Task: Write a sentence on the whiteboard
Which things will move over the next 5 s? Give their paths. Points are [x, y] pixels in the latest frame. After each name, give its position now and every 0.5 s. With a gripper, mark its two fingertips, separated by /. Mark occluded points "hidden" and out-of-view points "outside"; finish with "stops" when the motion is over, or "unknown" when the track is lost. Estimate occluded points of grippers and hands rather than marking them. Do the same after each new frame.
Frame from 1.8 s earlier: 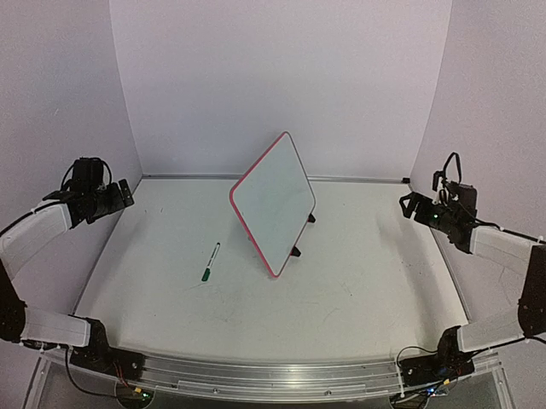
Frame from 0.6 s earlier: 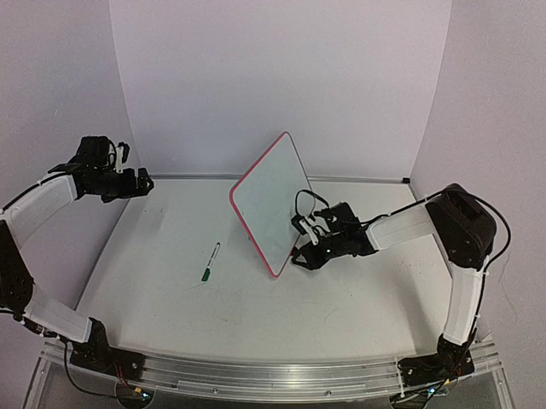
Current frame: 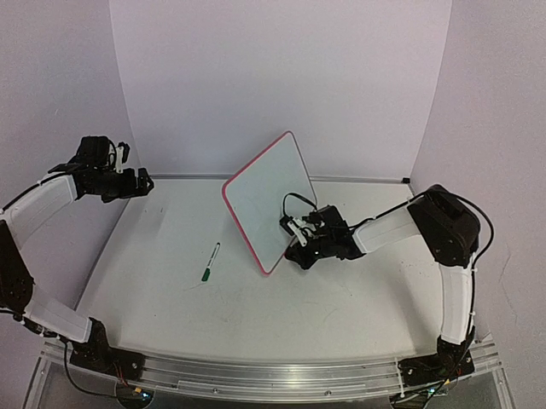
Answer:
red-framed whiteboard: [270, 202] [276, 203] [306, 201] [324, 202] stops
white marker pen: [212, 257] [212, 257] [212, 257] [212, 257] [212, 257] [212, 257] [213, 257] [213, 257] [215, 260] [236, 241] [268, 239]
green marker cap: [206, 275] [206, 275] [206, 275] [206, 275] [206, 275] [206, 275] hidden hidden hidden [223, 255] [243, 258]
left gripper: [153, 186]/[151, 183] [153, 186]/[151, 183] [153, 186]/[152, 183] [158, 187]/[157, 185] [168, 196]/[166, 193] [214, 260]/[213, 256] [213, 273]/[207, 269] [209, 278]/[202, 275] [208, 280]/[203, 277] [220, 261]/[217, 258] [242, 261]/[240, 256]
right gripper: [285, 256]/[289, 251] [280, 260]/[285, 255] [282, 259]/[288, 256] [292, 258]/[300, 256] [287, 263]/[296, 262] [311, 250]/[316, 248] [314, 247]/[318, 244] [314, 245]/[317, 242] [315, 236]/[318, 234] [300, 223]/[302, 219] [290, 237]/[292, 232]

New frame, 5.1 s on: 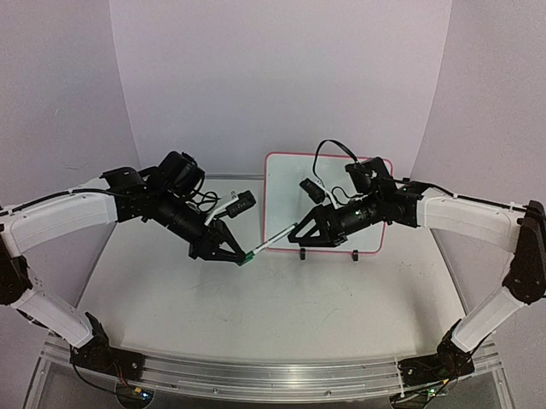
white marker pen: [272, 239] [280, 255] [284, 261] [284, 261] [285, 257] [285, 253] [286, 248] [285, 242] [285, 243] [283, 259] [284, 263]
green marker cap: [247, 258] [254, 271] [258, 275] [258, 275] [260, 274] [264, 273] [268, 272] [265, 263] [263, 263] [255, 273] [253, 274]
left gripper: [245, 262]/[243, 256] [253, 274]/[251, 269] [256, 277]/[255, 273] [257, 277]/[256, 273] [259, 276]/[256, 268] [262, 275]/[256, 261] [264, 274]/[257, 254] [272, 270]/[269, 260] [270, 273]/[266, 263] [260, 284]/[257, 275] [258, 285]/[255, 277]
right gripper: [288, 239]/[291, 235] [286, 254]/[283, 247] [282, 261]/[274, 253] [276, 265]/[270, 257] [274, 258]/[270, 251] [272, 245]/[271, 239] [270, 233]/[271, 228] [271, 225]/[272, 221] [272, 225]/[273, 221] [280, 246]/[280, 242] [278, 264]/[277, 259]

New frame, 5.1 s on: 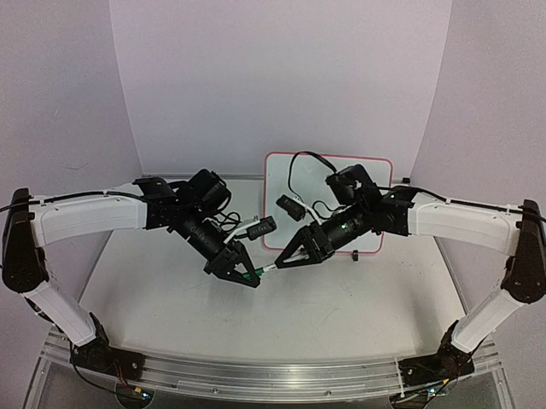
white marker pen: [284, 262] [284, 260] [289, 253] [302, 236] [321, 227] [336, 226] [341, 227] [346, 227] [354, 221] [352, 217] [351, 213]
green marker cap: [253, 273] [254, 272] [255, 270] [253, 268] [243, 269] [235, 272] [238, 274] [241, 277] stops
left gripper: [258, 285]/[255, 277] [260, 283]/[257, 275] [260, 281]/[257, 274] [259, 279]/[256, 271] [250, 279]/[247, 272] [241, 278]/[238, 271] [241, 275]/[238, 265] [242, 272]/[237, 259] [245, 233]/[242, 225] [259, 194]/[256, 189] [269, 192]/[266, 187]
right gripper: [277, 267]/[276, 262] [276, 266]/[275, 261] [281, 259]/[280, 254] [299, 240]/[298, 235] [319, 230]/[318, 225] [333, 228]/[332, 224] [338, 228]/[338, 225] [342, 228]/[343, 225] [349, 222]/[350, 219] [348, 219]/[349, 215] [346, 215]/[348, 212]

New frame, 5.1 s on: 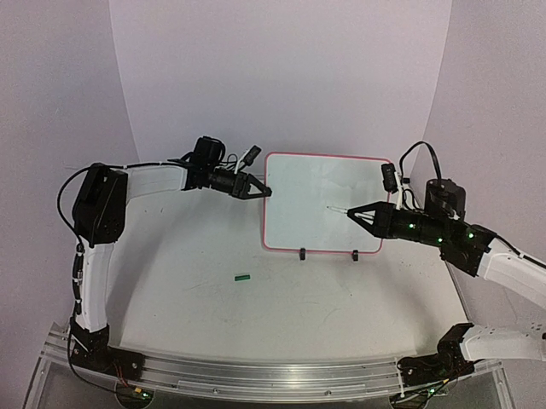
white marker pen: [351, 212] [351, 215] [350, 216] [346, 216] [339, 215] [328, 217] [319, 210] [312, 201] [304, 192] [295, 182] [296, 180]
left gripper: [271, 194]/[269, 189] [271, 201]/[270, 198] [274, 204]/[272, 200] [274, 208]/[272, 204] [274, 208]/[272, 204] [275, 208]/[274, 204] stops
right gripper: [346, 214]/[348, 210] [346, 216]/[348, 213] [346, 217]/[348, 214] [342, 216]/[343, 213] [335, 216]/[337, 212] [323, 218]/[325, 215] [315, 211]/[316, 207] [308, 202]/[309, 199] [299, 193]/[301, 189] [291, 183]/[292, 180] [291, 181]/[293, 177]

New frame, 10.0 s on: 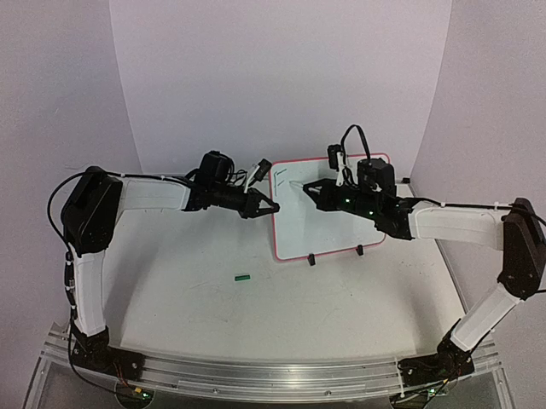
white marker pen: [306, 187] [306, 188] [304, 190] [302, 198] [307, 191] [307, 190] [307, 195] [308, 196] [317, 181] [319, 178] [318, 187]
right gripper: [302, 188]/[304, 185] [302, 189]/[304, 185] [300, 191]/[301, 188] [297, 198]/[299, 195] [302, 191]/[303, 188] [302, 191]/[304, 188] [302, 196]/[304, 193] [303, 197]/[305, 193] [313, 182]/[314, 178] [315, 179]/[316, 176] [314, 187]/[316, 184]

